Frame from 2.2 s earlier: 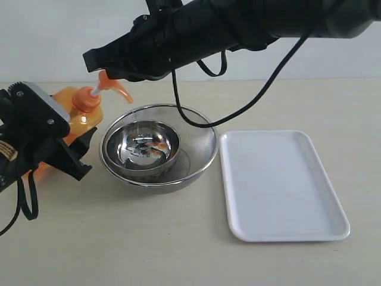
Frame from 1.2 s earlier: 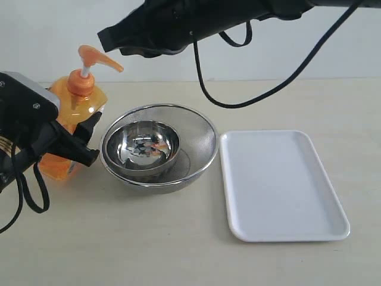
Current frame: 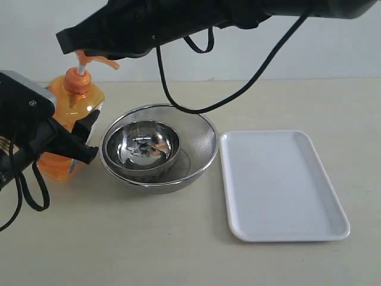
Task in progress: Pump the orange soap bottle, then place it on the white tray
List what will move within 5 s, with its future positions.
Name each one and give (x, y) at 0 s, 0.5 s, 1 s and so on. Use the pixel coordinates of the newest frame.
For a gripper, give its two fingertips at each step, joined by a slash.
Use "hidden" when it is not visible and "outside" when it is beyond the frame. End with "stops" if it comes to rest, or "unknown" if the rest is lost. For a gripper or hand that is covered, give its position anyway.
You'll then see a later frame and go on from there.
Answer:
orange soap pump bottle: (70, 119) (65, 119) (61, 119) (64, 120) (71, 117) (65, 114) (64, 119) stops
robot's left gripper: (60, 91)/(97, 113) (55, 91)/(92, 112) (54, 91)/(91, 112) (57, 91)/(94, 113) (62, 90)/(99, 111) (49, 90)/(89, 102) (44, 96)/(83, 98) (41, 99)/(87, 102) (42, 103)/(89, 106) (45, 107)/(90, 111) (49, 107)/(87, 110)
robot's right gripper: (82, 54)/(82, 54) (79, 65)/(80, 65) (81, 70)/(81, 70) (83, 60)/(83, 60) outside (251, 92)/(251, 92) (295, 146)/(295, 146) stops

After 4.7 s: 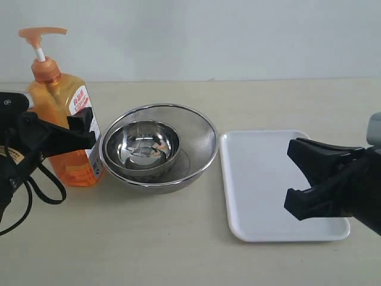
orange soap pump bottle: (64, 119) (64, 119) (52, 89) (73, 60) (151, 57) (241, 68) (279, 97) (283, 112) (282, 120) stops
robot's left gripper: (45, 106)/(90, 110) (49, 106)/(87, 110) (28, 75)/(70, 78) (29, 24)/(73, 29) outside (236, 44)/(279, 55) (277, 75)/(318, 91) (266, 92)/(304, 108) (269, 102)/(306, 119) (269, 103)/(306, 120) (265, 96)/(314, 118)
robot's right gripper: (292, 145)/(292, 145) (291, 149)/(291, 149) (293, 144)/(293, 144) outside outside outside stops

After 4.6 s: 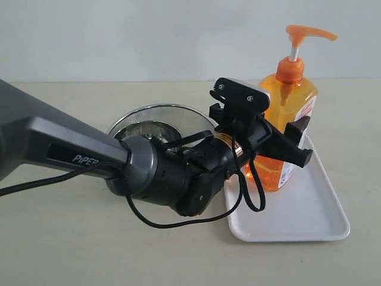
robot's left gripper: (269, 103)/(306, 120) (265, 95)/(315, 118) (264, 102)/(314, 125) (267, 100)/(317, 122) (266, 114)/(315, 140) (263, 123)/(310, 153) (238, 118)/(287, 154) (146, 151)/(194, 201) (98, 146)/(145, 199) (100, 146)/(144, 194) (116, 134)/(119, 136)
robot's right gripper: outside outside outside outside outside outside outside outside outside outside (380, 98)/(380, 98)

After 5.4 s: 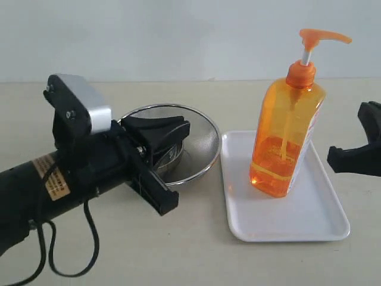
robot's left gripper: (185, 124)/(187, 126) (198, 90)/(200, 92) (231, 96)/(233, 97) (251, 113)/(252, 114) (264, 122)/(265, 124) (255, 120)/(256, 121) (224, 97)/(226, 99) (140, 41)/(141, 44) outside outside outside
robot's right gripper: (364, 106)/(364, 106) (350, 117)/(350, 117) (339, 105)/(339, 105) (321, 103)/(321, 103) (311, 98)/(311, 98) (316, 93)/(316, 93) outside outside stops

